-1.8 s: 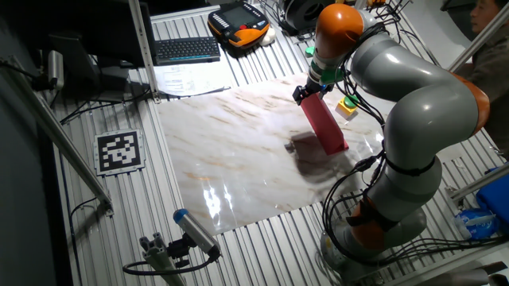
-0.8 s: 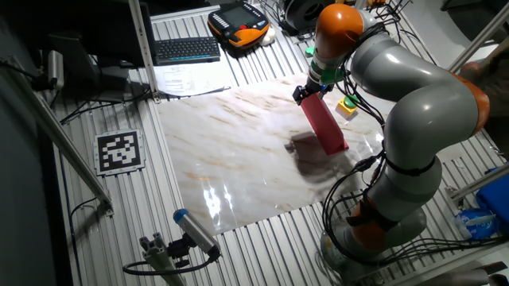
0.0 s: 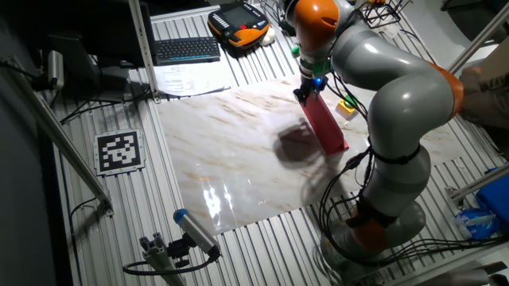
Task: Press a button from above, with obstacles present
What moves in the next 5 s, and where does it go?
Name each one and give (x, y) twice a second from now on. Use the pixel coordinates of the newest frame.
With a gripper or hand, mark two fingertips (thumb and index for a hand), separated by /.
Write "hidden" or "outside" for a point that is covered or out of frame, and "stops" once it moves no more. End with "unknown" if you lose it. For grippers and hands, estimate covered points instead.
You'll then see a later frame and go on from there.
human hand on the right: outside outside outside outside outside outside outside outside outside (367, 110)/(363, 114) (361, 105)/(347, 114)
gripper: (303, 104)/(313, 99) (307, 102)/(309, 101) (308, 102)/(308, 102) (308, 102)/(308, 102) (308, 102)/(308, 102) (308, 101)/(308, 101) (308, 101)/(308, 101) (312, 96)/(312, 96) (323, 93)/(323, 93) (333, 94)/(333, 94) (344, 92)/(344, 92)

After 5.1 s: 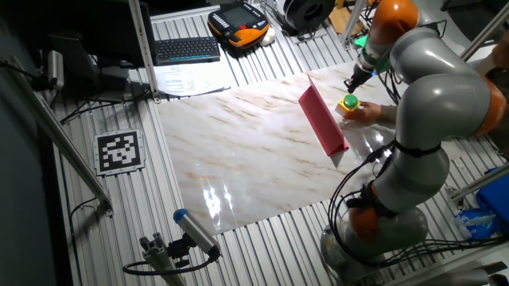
yellow box with green push button: (348, 105) (345, 101) (350, 119) stops
human hand on the right: (360, 103)/(343, 114) (356, 101)/(340, 111) (362, 119)/(346, 129) (372, 124)/(362, 131) (378, 125)/(374, 130) (378, 125)/(374, 130) (376, 127)/(372, 132) (375, 128)/(370, 133) (367, 123)/(357, 131) (366, 122)/(353, 131) (365, 121)/(352, 130)
gripper: (348, 91)/(348, 91) (349, 91)/(349, 91) (349, 90)/(351, 89) (352, 96)/(356, 94) (348, 106)/(358, 102) (348, 108)/(358, 104) (352, 107)/(355, 106) (354, 107)/(354, 107) (356, 113)/(356, 113) stops

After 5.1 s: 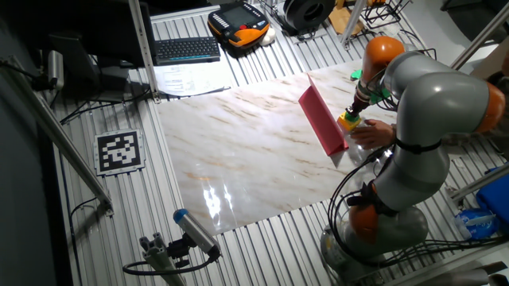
gripper: (352, 114)/(352, 114) (351, 114)/(351, 114) (353, 112)/(353, 112) (354, 107)/(354, 107) (355, 108)/(355, 108) (355, 110)/(355, 110) (355, 109)/(355, 109) (355, 109)/(355, 109) (353, 107)/(353, 107) (356, 99)/(356, 99) (358, 97)/(358, 97)

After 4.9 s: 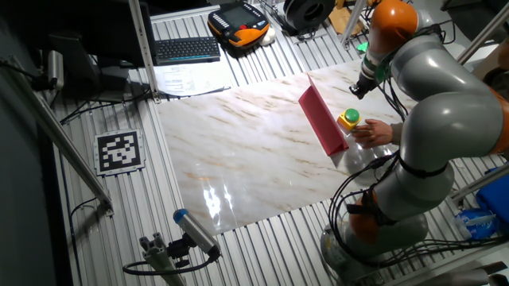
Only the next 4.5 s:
gripper: (358, 97)/(358, 97) (358, 97)/(358, 97) (356, 97)/(356, 97) (353, 98)/(353, 98) (353, 98)/(353, 98) (350, 97)/(350, 97) (337, 100)/(337, 100) (325, 107)/(325, 107) stops

